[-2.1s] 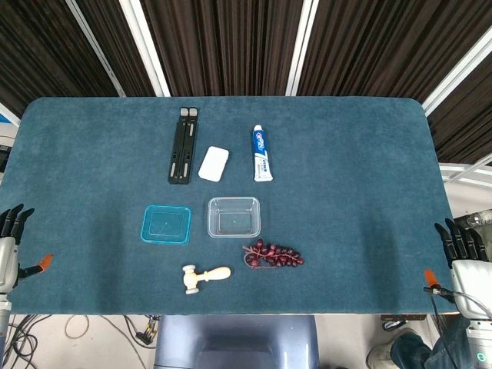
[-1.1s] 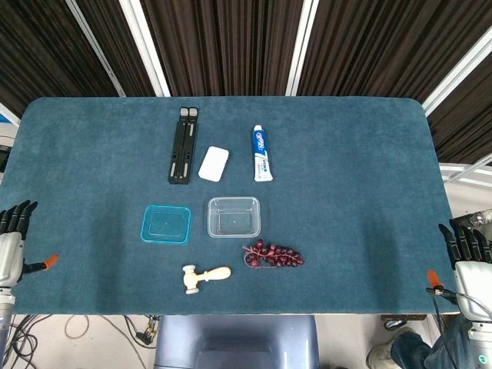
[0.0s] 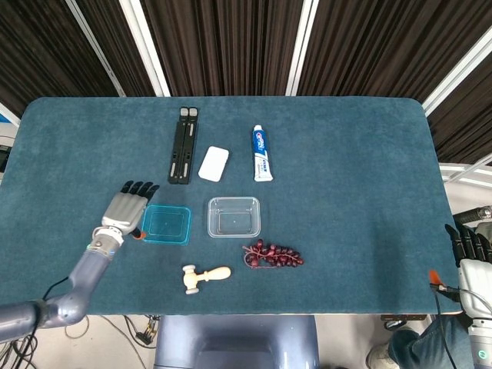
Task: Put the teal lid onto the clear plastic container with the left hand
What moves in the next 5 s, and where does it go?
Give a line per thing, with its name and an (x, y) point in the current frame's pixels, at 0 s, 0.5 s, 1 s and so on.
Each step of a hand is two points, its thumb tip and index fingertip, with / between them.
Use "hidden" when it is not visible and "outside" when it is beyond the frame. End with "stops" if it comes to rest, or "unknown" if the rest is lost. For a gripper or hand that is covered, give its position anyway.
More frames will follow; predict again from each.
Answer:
teal lid: (166, 224) (166, 224) (166, 224) (166, 224) (166, 224) (166, 224) (166, 224) (165, 222) (169, 210) (186, 191) (222, 204)
left hand: (145, 234)/(159, 186) (158, 241)/(174, 193) (160, 244)/(176, 198) (162, 245)/(179, 200) (163, 245)/(181, 202) (164, 245)/(181, 202) (164, 245)/(180, 201) (162, 242)/(177, 200) (166, 232)/(180, 188) (183, 214)/(195, 168) (219, 228)/(231, 180)
right hand: (431, 270)/(445, 225) (432, 269)/(447, 224) (432, 269)/(448, 224) (433, 268)/(449, 224) (434, 268)/(450, 224) (434, 268)/(451, 224) (434, 268)/(451, 224) (435, 268)/(452, 224) stops

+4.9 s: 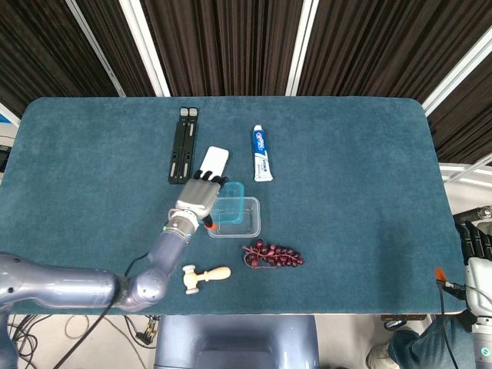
teal lid: (219, 202) (234, 211) (235, 213) stops
left hand: (216, 226)/(228, 178) (230, 234)/(243, 188) (233, 236)/(245, 190) (231, 237)/(243, 191) (229, 238)/(240, 191) (230, 240)/(240, 194) (229, 240)/(240, 194) (231, 240)/(241, 194) stops

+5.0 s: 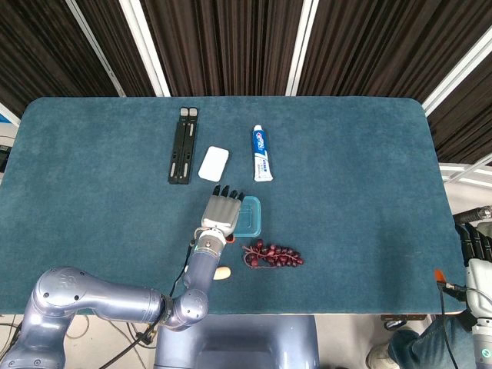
left hand: (234, 240)/(244, 194) (234, 240)/(244, 194) (232, 241)/(244, 194) (231, 241)/(244, 192) (221, 239)/(239, 187) (218, 233)/(234, 194) (228, 218)/(236, 201) (223, 222)/(232, 205) (222, 227)/(231, 210) (219, 230)/(228, 213) (218, 232)/(228, 215)

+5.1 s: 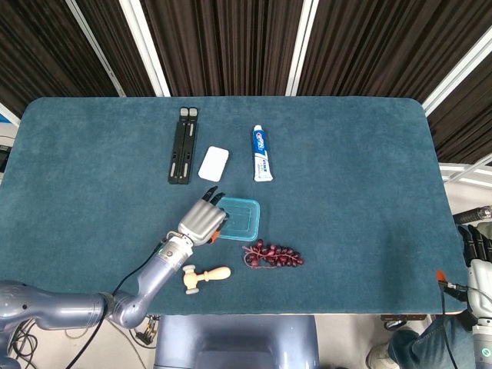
left hand: (218, 232)/(228, 215) (220, 230)/(229, 213) (223, 226)/(236, 200) (231, 218)/(247, 187) (252, 203)/(261, 186) (252, 202)/(261, 185) (252, 204)/(261, 186) (253, 206)/(262, 189) (255, 210)/(265, 194) stops

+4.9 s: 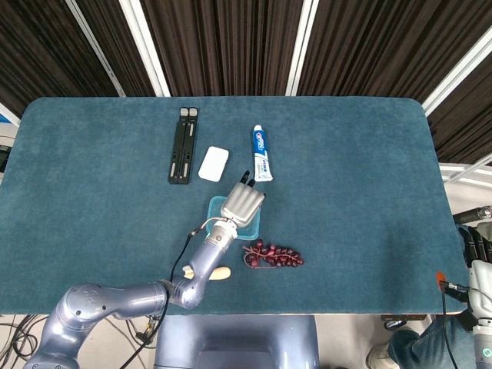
left hand: (255, 211)/(265, 195) (256, 212)/(266, 196) (257, 220)/(269, 204) (251, 238)/(263, 222) (250, 239)/(261, 224) (251, 241)/(263, 227) (252, 242)/(264, 227) (250, 236)/(263, 219) (248, 221)/(262, 199) (138, 220)/(144, 179) (69, 258)/(65, 217)
right hand: (437, 271)/(458, 228) (438, 271)/(459, 228) (438, 271)/(459, 228) (437, 272)/(458, 228) (438, 272)/(459, 228) (437, 272)/(457, 228) (438, 272)/(459, 228) (439, 271)/(459, 227) (439, 271)/(459, 226) (436, 271)/(453, 225) (431, 271)/(442, 224)

